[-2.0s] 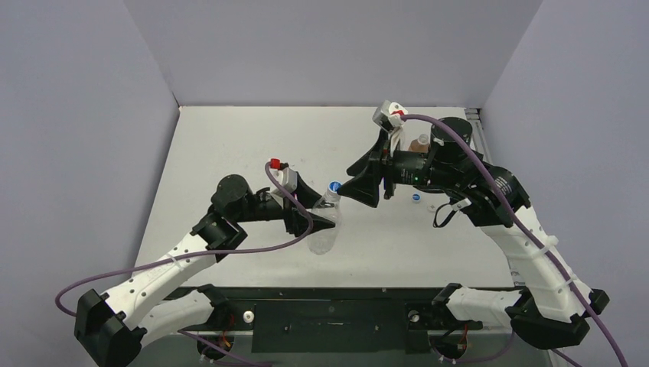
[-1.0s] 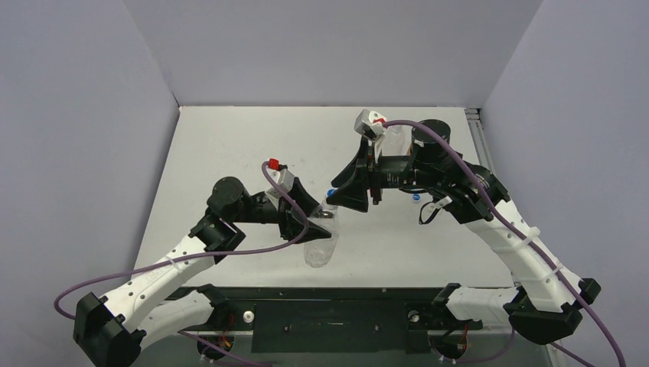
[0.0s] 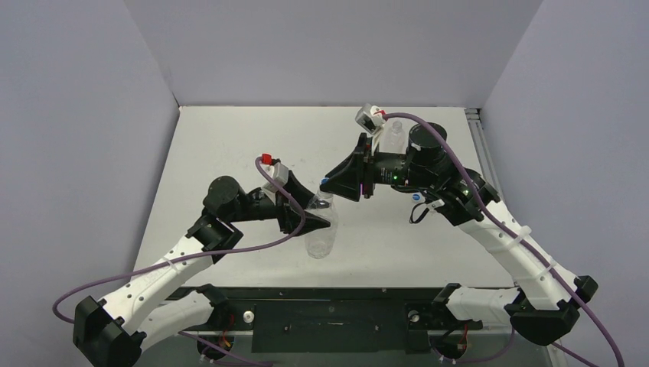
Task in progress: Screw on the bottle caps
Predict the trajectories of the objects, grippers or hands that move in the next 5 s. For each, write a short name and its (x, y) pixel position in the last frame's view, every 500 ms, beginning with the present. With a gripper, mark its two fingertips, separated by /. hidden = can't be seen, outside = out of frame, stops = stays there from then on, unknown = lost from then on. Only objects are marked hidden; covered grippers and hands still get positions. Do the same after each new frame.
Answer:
clear plastic bottle: (321, 224) (323, 210) (321, 195) (323, 187) (321, 178) (322, 201) (324, 225) stops
blue bottle cap: (326, 182) (321, 169) hidden hidden (319, 146) hidden hidden (326, 189) (326, 188) stops
robot's left gripper: (330, 207)/(331, 220) (327, 191)/(331, 203) (321, 176)/(329, 185) (320, 167)/(330, 175) (315, 162)/(324, 169) (328, 191)/(332, 203) (332, 210)/(330, 224) stops
robot's right gripper: (321, 186)/(323, 182) (316, 172)/(319, 168) (316, 154)/(322, 153) (318, 144)/(326, 144) (309, 152)/(333, 153) (329, 163)/(343, 150) (323, 195)/(323, 180) (323, 194)/(322, 183) stops

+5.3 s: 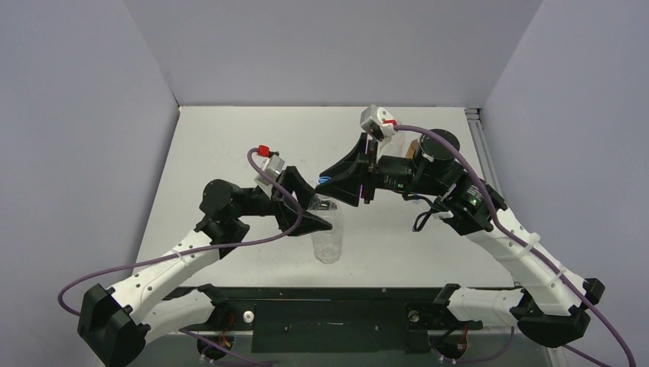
clear plastic bottle: (327, 227) (326, 217) (323, 218) (323, 209) (321, 199) (317, 198) (314, 202) (313, 205) (314, 214) (316, 228) (316, 234)
blue bottle cap: (324, 180) (327, 172) (323, 175) (320, 165) (319, 159) (320, 166) hidden hidden hidden (321, 197) (322, 199)
robot's left gripper: (335, 209)/(332, 221) (333, 197)/(334, 210) (329, 205)/(329, 220) (327, 188)/(331, 200) (322, 177)/(328, 189) (318, 187)/(324, 199) (314, 191)/(321, 203) (314, 193)/(320, 205) (317, 197)/(323, 209) (326, 213)/(326, 227) (326, 220)/(325, 235)
robot's right gripper: (317, 188)/(318, 181) (319, 178)/(322, 172) (317, 191)/(318, 184) (312, 170)/(316, 164) (301, 175)/(319, 159) (315, 169)/(335, 157) (312, 174)/(328, 167) (315, 179)/(321, 177) (316, 181)/(322, 177) (319, 197)/(323, 191) (318, 204)/(320, 197)

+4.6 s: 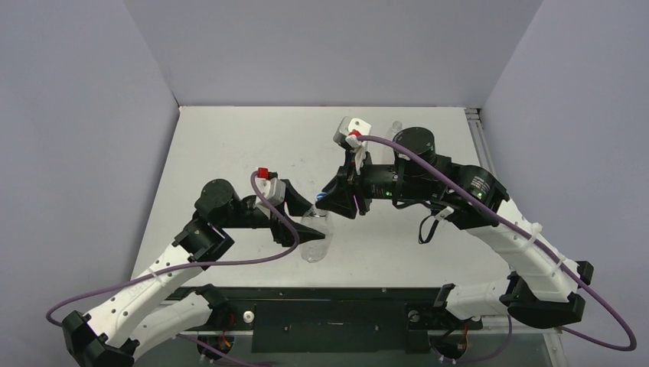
clear plastic bottle: (316, 232) (316, 235) (317, 227) (318, 218) (319, 209) (320, 202) stops
blue bottle cap: (321, 197) (322, 200) (324, 192) (325, 185) (326, 181) (328, 180) (330, 182) hidden hidden hidden hidden
robot's left gripper: (326, 217)/(326, 232) (327, 221)/(326, 235) (327, 214)/(327, 229) (326, 202)/(329, 216) (324, 196)/(328, 209) stops
robot's right gripper: (318, 201)/(321, 194) (319, 205)/(321, 197) (319, 200)/(322, 193) (317, 191)/(332, 173) (324, 174)/(346, 159) (334, 162)/(359, 154) (326, 164)/(348, 160) (324, 175)/(340, 171) (321, 180)/(332, 177) stops

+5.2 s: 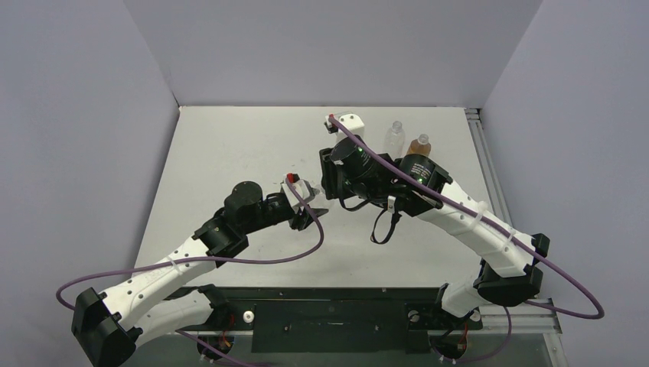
clear plastic bottle: (321, 204) (321, 208) (320, 228) (318, 229) (317, 228) (317, 228) (317, 228) (317, 214) (317, 193) (319, 187) (321, 187)
robot's left gripper: (321, 194)/(327, 206) (322, 198)/(328, 211) (328, 219)/(330, 233) (325, 214)/(328, 227) (325, 212)/(327, 225) (325, 211)/(327, 225) (325, 214)/(327, 228) (322, 199)/(327, 211) (315, 179)/(324, 189) (316, 172)/(327, 180) (320, 173)/(331, 182)
robot's right gripper: (324, 183)/(333, 180) (326, 185)/(333, 182) (327, 189)/(332, 183) (323, 197)/(327, 191) (321, 197)/(325, 192) (325, 197)/(330, 192) (322, 200)/(327, 194) (319, 186)/(325, 182) (317, 165)/(325, 164) (323, 156)/(331, 157) (324, 157)/(333, 158)

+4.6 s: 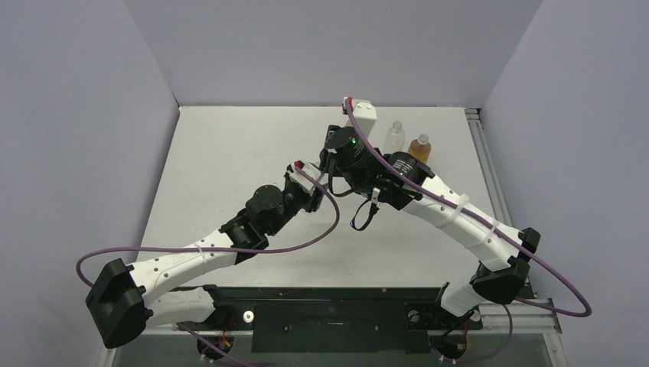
clear plastic bottle: (319, 187) (322, 188) (323, 189) (323, 195) (324, 217) (323, 226) (321, 227) (320, 226) (319, 215) (317, 196) (316, 188)
blue bottle cap: hidden hidden hidden (332, 169) (332, 183) (331, 189) (330, 189) (329, 188) (328, 186) hidden hidden
robot's left gripper: (317, 172)/(328, 180) (322, 173)/(332, 182) (327, 175)/(337, 186) (330, 186)/(336, 198) (332, 204)/(334, 216) (331, 212)/(331, 225) (331, 212)/(331, 225) (329, 211)/(330, 224) (325, 202)/(328, 214) (319, 181)/(327, 191) (321, 171)/(331, 180)
robot's right gripper: (323, 156)/(330, 157) (323, 160)/(334, 160) (316, 165)/(343, 165) (333, 177)/(359, 168) (332, 199)/(343, 186) (328, 196)/(339, 182) (327, 195)/(333, 188) (327, 192)/(331, 187) (322, 186)/(327, 182) (320, 166)/(327, 164) (325, 156)/(333, 156)

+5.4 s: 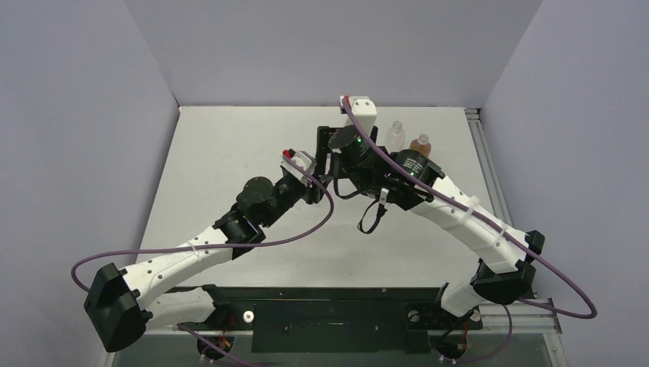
clear plastic bottle: (318, 181) (322, 179) (327, 210) (330, 218) (330, 216) stops
blue bottle cap: hidden (324, 152) hidden hidden hidden hidden hidden hidden hidden hidden (333, 175)
robot's left gripper: (321, 163)/(331, 171) (322, 168)/(331, 179) (334, 196)/(337, 209) stops
robot's right gripper: (318, 156)/(344, 156) (335, 163)/(362, 156) (319, 172)/(339, 157) (308, 178)/(326, 162) (303, 186)/(323, 168) (302, 189)/(323, 170) (302, 188)/(324, 169) (299, 187)/(321, 168) (298, 185)/(320, 167) (317, 177)/(343, 162) (334, 177)/(353, 167)

